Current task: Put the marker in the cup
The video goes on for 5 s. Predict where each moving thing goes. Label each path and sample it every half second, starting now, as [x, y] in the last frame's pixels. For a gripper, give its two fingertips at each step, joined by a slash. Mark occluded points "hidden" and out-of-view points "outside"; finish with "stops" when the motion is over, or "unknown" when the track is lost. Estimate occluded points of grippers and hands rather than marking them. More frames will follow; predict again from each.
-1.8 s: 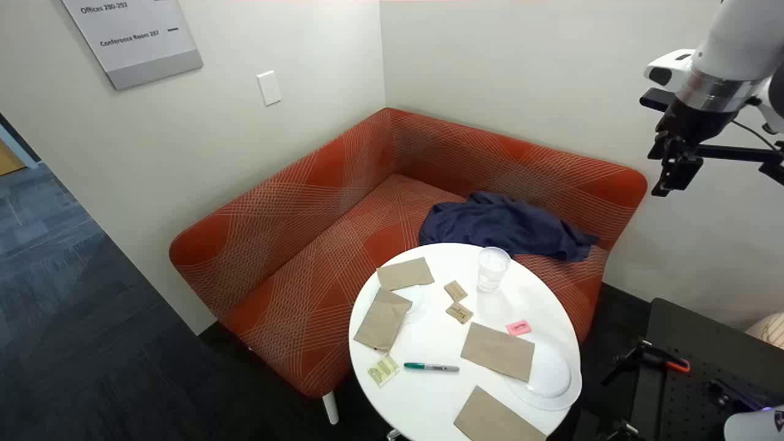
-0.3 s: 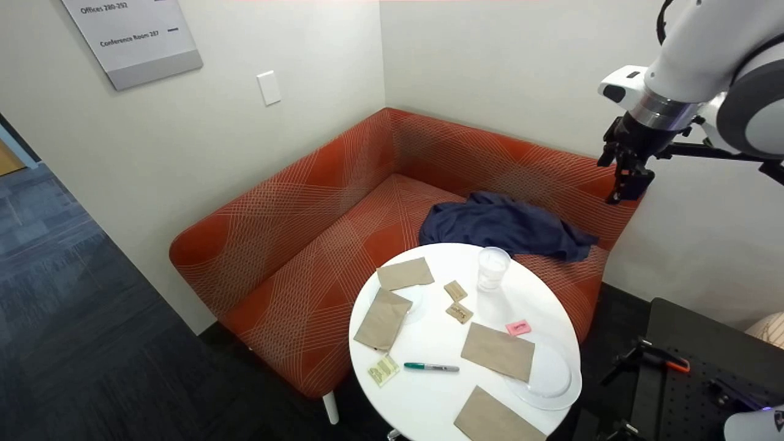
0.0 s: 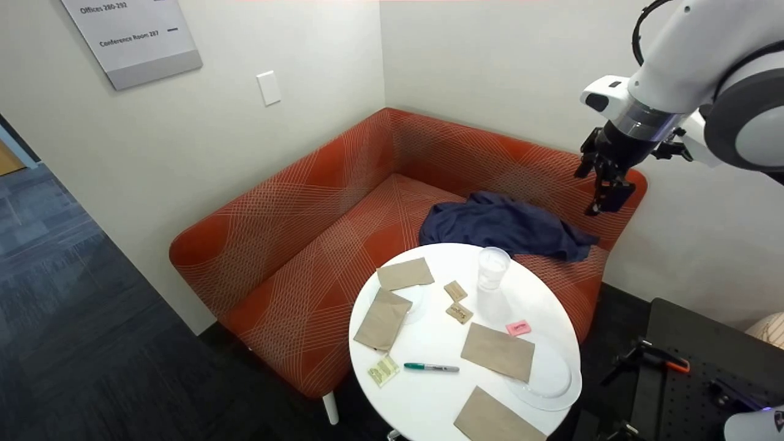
gripper: [578, 176]/[588, 211] [554, 215]/[568, 253] [514, 252]/[524, 292] [483, 280]/[490, 319] [458, 294]/[464, 332] [452, 303]/[456, 340] [456, 325]/[461, 363] [457, 342]/[462, 381] [445, 346]/[449, 383] [433, 344]/[436, 381] [427, 345]/[429, 380]

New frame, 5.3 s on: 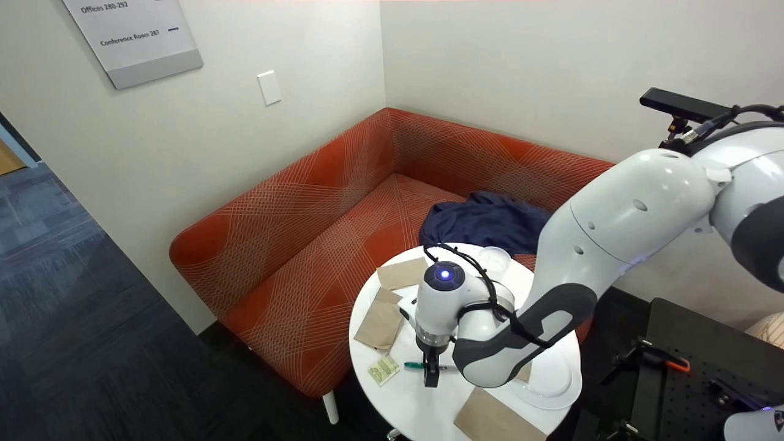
green-capped marker: [431, 366] [431, 365] [430, 363] [430, 342] [429, 307] [445, 280] [455, 266] [455, 261] [453, 248] [453, 236] [456, 226]
gripper: [426, 345]/[428, 379] [426, 356]/[428, 375] [425, 363]/[425, 368] [419, 345]/[419, 350] [422, 304]/[422, 310] [438, 274]/[438, 279] [450, 266]/[450, 271] [449, 261]/[449, 267] [445, 244]/[444, 250] [447, 230]/[445, 235] [452, 221]/[448, 225]

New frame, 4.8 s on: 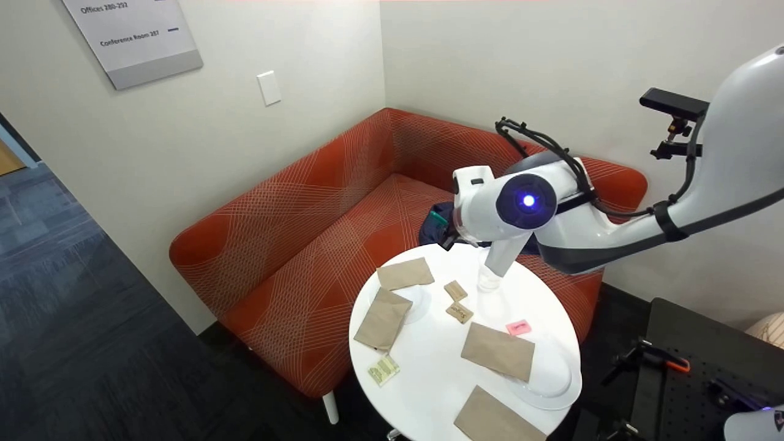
green-capped marker: [454, 230] [459, 220] [467, 211] [475, 203] [487, 201] [495, 203] [497, 205] [501, 210] [505, 218] [503, 224] [501, 231]
gripper: [449, 224]/[446, 229] [457, 216]/[453, 220] [464, 207]/[459, 210] [475, 198]/[469, 199] [491, 194]/[485, 194] [504, 197]/[498, 196] [503, 198]/[497, 197] [508, 204]/[502, 202] [511, 211]/[506, 209] [509, 217]/[504, 215] [508, 224]/[503, 222]

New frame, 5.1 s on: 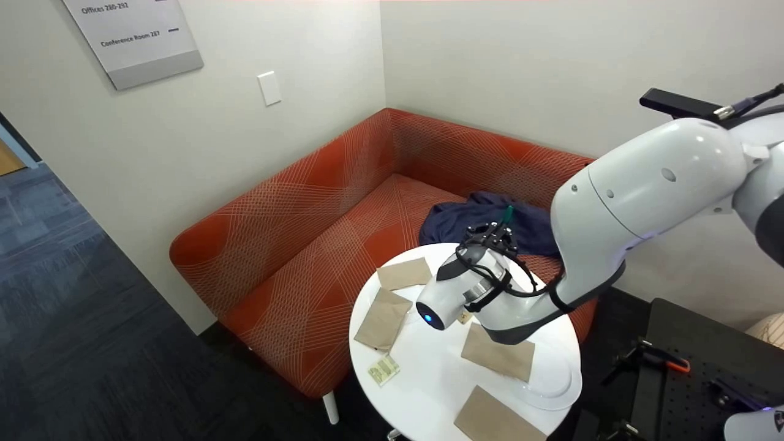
green-capped marker: [501, 232] [498, 239] [496, 245] [493, 252] [491, 259] [489, 267] [490, 269] [492, 271] [492, 272] hidden hidden
gripper: [508, 225]/[503, 223] [506, 233]/[501, 231] [504, 239]/[499, 237] [502, 245]/[498, 243] [499, 251]/[495, 249] [501, 257]/[489, 252] [509, 254]/[482, 240] [512, 229]/[484, 212] [525, 211]/[493, 194] [539, 193]/[504, 177] unknown

